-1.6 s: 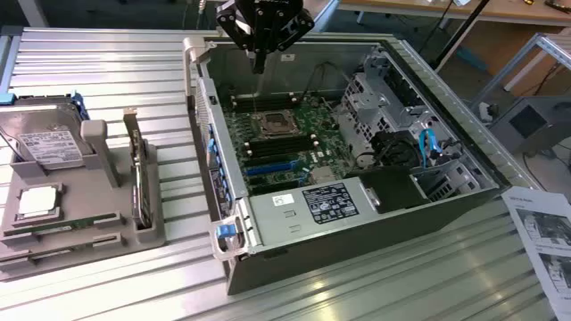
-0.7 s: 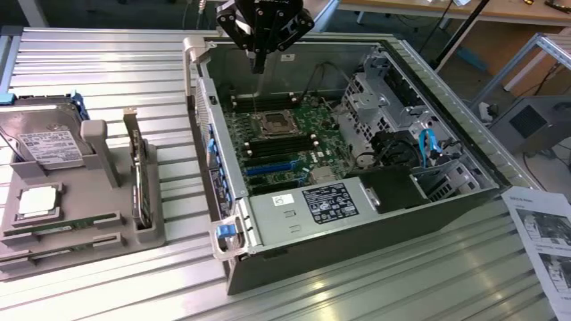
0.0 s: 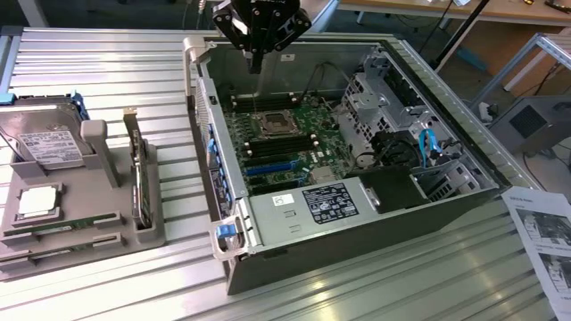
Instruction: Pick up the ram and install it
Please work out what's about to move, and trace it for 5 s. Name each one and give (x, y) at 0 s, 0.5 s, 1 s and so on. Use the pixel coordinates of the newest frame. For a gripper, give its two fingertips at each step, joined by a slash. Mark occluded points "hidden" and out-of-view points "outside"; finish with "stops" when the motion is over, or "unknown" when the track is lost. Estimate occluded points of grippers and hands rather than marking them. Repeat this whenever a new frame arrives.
black robot gripper: (252, 72)/(257, 72) (245, 73)/(250, 73) (239, 73)/(244, 73) (233, 73)/(238, 73) (227, 73)/(233, 73) (221, 74)/(226, 74) (210, 75)/(216, 75) (198, 75)/(205, 75) (185, 76)/(192, 76) (174, 77)/(180, 77) (162, 77)/(168, 77)

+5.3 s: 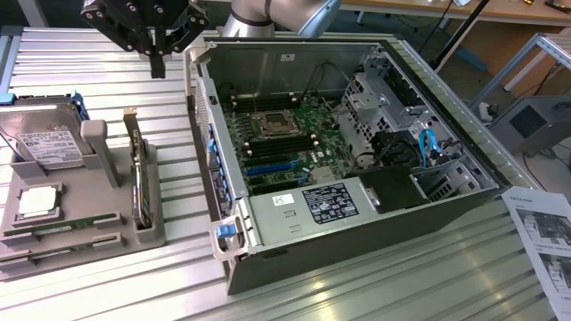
black robot gripper: (155, 77)/(161, 77) (135, 78)/(141, 78) (116, 79)/(123, 79) (102, 79)/(108, 79) (87, 80)/(94, 80) (73, 80)/(81, 80) (60, 81)/(68, 81) (52, 81)/(60, 81) (52, 82)/(60, 82) (48, 90)/(56, 90) (46, 97)/(54, 97)

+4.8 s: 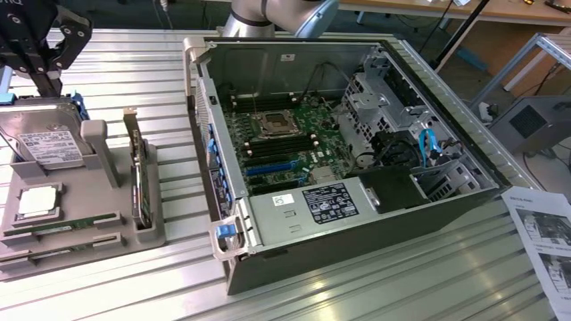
black robot gripper: (46, 95)/(54, 95) (45, 99)/(53, 99) (43, 103)/(51, 103) (43, 104)/(51, 104) (43, 105)/(51, 105) (42, 108)/(50, 108) (40, 113)/(48, 113) (38, 119)/(46, 119) (36, 126)/(44, 125) (33, 132)/(42, 131) (33, 133)/(42, 132)

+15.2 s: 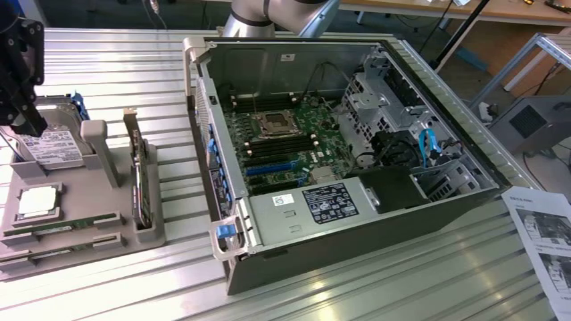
black robot gripper: (34, 135)/(37, 129) (33, 135)/(36, 129) (32, 135)/(35, 129) (31, 135)/(34, 129) (30, 136)/(33, 129) (30, 136)/(33, 129) (30, 136)/(33, 129) (31, 137)/(33, 131) (32, 143)/(35, 136) (34, 149)/(36, 143) (36, 154)/(37, 148)

